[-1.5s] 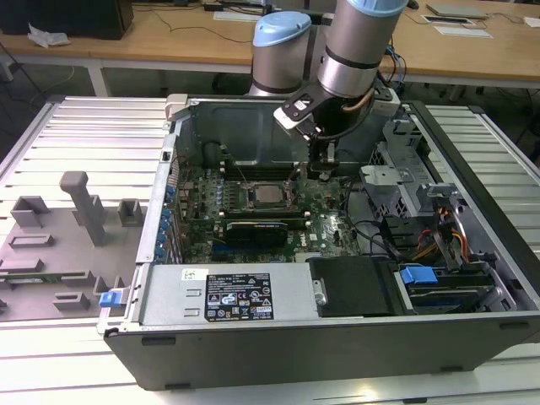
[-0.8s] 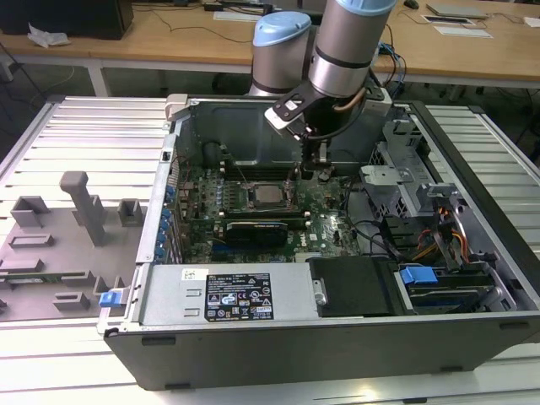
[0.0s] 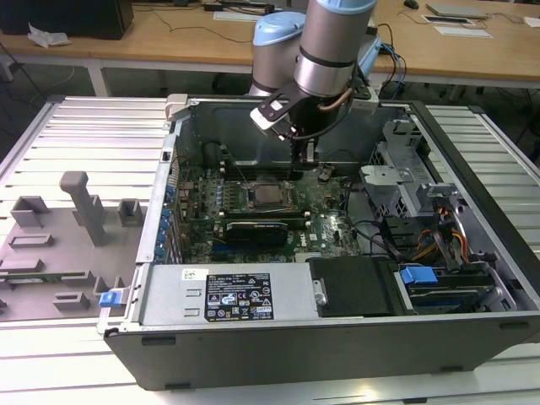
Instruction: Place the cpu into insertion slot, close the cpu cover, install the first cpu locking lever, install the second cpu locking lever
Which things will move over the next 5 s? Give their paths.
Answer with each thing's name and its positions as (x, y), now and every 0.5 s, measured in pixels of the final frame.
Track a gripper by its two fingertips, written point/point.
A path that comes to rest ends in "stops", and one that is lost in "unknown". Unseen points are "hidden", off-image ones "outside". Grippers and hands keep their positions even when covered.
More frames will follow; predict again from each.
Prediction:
metal CPU socket cover: (283, 180) (278, 185) (273, 190) stops
gripper: (295, 178)/(295, 178) (291, 178)/(291, 178) (289, 179)/(289, 179) (288, 179)/(288, 179) (284, 180)/(284, 180) (278, 181)/(278, 181) stops

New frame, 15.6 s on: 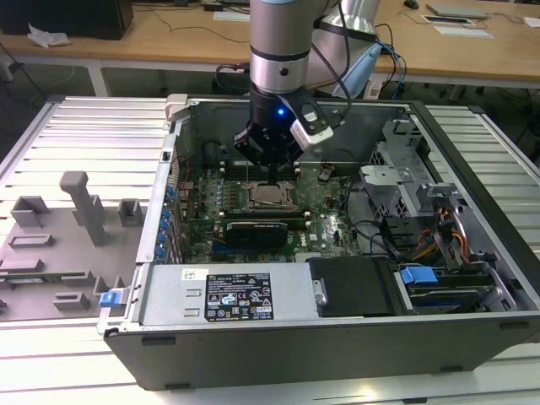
thin metal CPU locking lever: (247, 171) (247, 171) (247, 171) (247, 171) (247, 171) (247, 171) (249, 172) (252, 172) (256, 173) stops
gripper: (273, 181)/(272, 181) (261, 181)/(260, 181) (250, 181)/(250, 181) (243, 178)/(243, 178) (240, 171)/(240, 171) (238, 162)/(238, 162) (239, 161)/(239, 161) (247, 161)/(247, 161) (259, 161)/(258, 161) stops

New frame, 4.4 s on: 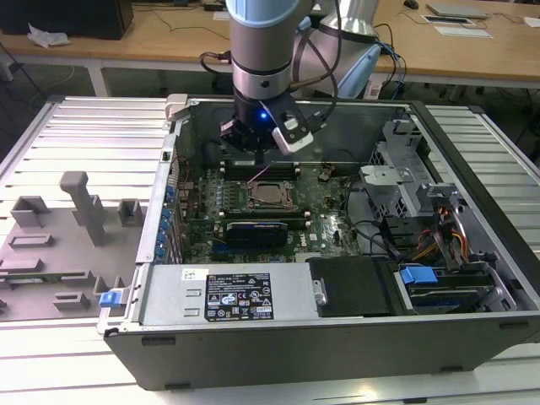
gripper: (259, 161)/(259, 161) (262, 162)/(261, 162) (265, 162)/(265, 162) (268, 163)/(268, 163) (269, 166)/(268, 166) (272, 171)/(272, 171) (276, 173)/(276, 173) stops

